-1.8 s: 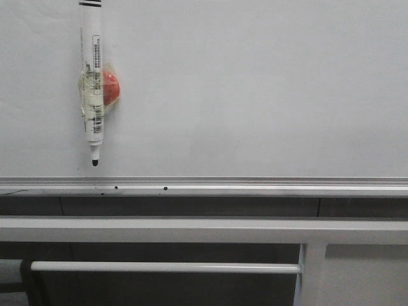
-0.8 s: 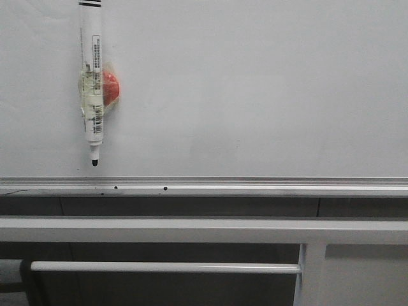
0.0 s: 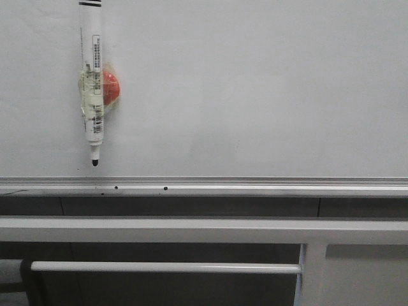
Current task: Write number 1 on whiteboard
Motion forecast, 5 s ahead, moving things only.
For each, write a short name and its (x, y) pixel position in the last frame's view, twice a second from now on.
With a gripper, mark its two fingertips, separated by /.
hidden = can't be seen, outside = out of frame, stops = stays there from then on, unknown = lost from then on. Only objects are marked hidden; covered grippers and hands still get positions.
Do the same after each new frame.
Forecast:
white marker with taped red magnet: (94, 77) (94, 77) (94, 77) (94, 77) (94, 77) (94, 77) (95, 77) (104, 81) (144, 114) (193, 157) (223, 180)
left gripper: outside outside outside outside outside (112, 112)/(66, 126) (122, 129)/(87, 153) (129, 128)/(99, 161) (148, 147)/(131, 182) (172, 176)/(171, 210) (186, 190)/(195, 223)

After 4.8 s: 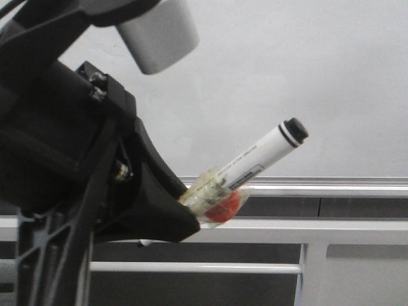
white marker with taped red magnet: (224, 184) (221, 172) (218, 159) (217, 151) (219, 141) (261, 98) (351, 73) (396, 89) (402, 49) (391, 62) (380, 75)
left gripper: (187, 194)/(196, 228) (184, 181)/(193, 214) (180, 167)/(189, 201) (180, 157)/(187, 197) (151, 133)/(158, 181) (66, 101)/(68, 147) (7, 98)/(0, 146) (13, 93)/(0, 147) (14, 89)/(0, 144) (15, 82)/(0, 139) (16, 75)/(0, 135)
right gripper: outside outside outside (229, 137)/(247, 141) (234, 124)/(252, 129) (295, 79)/(313, 85) (381, 31)/(400, 38) outside outside outside outside

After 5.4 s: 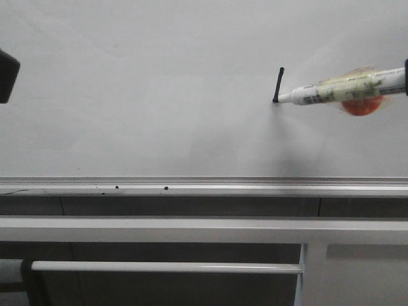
white marker with taped red magnet: (371, 86) (368, 117) (365, 147) (347, 156) (309, 130) (277, 107) (243, 76) (234, 73) (232, 72) (230, 73) (197, 44)
left gripper: (17, 69)/(0, 131) (32, 75)/(0, 153) (46, 82)/(0, 175) (74, 96)/(33, 192) (121, 122)/(115, 203) (164, 98)/(181, 157) (185, 82)/(204, 138) (185, 82)/(204, 137) (182, 87)/(201, 133) (176, 101)/(200, 142) (160, 84)/(180, 115)
right gripper: (407, 78)/(407, 83) (407, 105)/(407, 110) (407, 132)/(407, 137) (390, 135)/(395, 140) (345, 104)/(361, 107) (311, 75)/(334, 80) (273, 39)/(297, 53) (265, 33)/(290, 50) (264, 31)/(289, 49) (262, 27)/(288, 47) (252, 22)/(280, 43)

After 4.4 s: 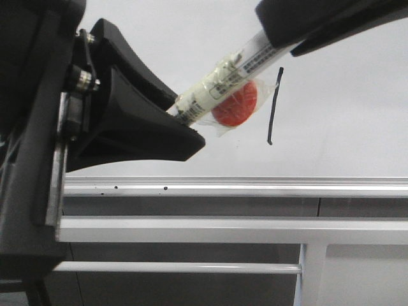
white marker with taped red magnet: (233, 74) (209, 56) (139, 12) (63, 41) (87, 94) (101, 115) (98, 96) (96, 93) (93, 89) stops
left gripper: (178, 103)/(203, 143) (165, 90)/(187, 125) (132, 74)/(147, 88) (83, 112)/(91, 123) (108, 160)/(96, 201) (125, 175)/(110, 222) (127, 153)/(127, 180) (126, 148)/(129, 172) (125, 144)/(132, 164) (125, 143)/(131, 162) (126, 148)/(125, 171)
right gripper: (265, 29)/(291, 48) (252, 22)/(280, 43) outside outside outside outside outside outside outside outside outside

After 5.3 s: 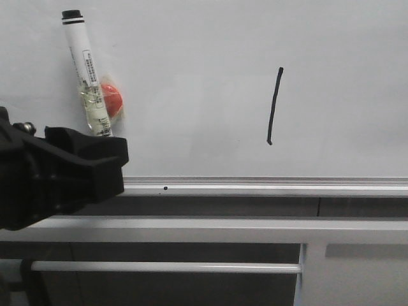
left gripper: (126, 150)/(122, 176) (92, 163)/(75, 190) (58, 176)/(28, 205) (47, 184)/(21, 209) (71, 185)/(72, 197) (75, 148)/(84, 157) outside outside outside outside outside

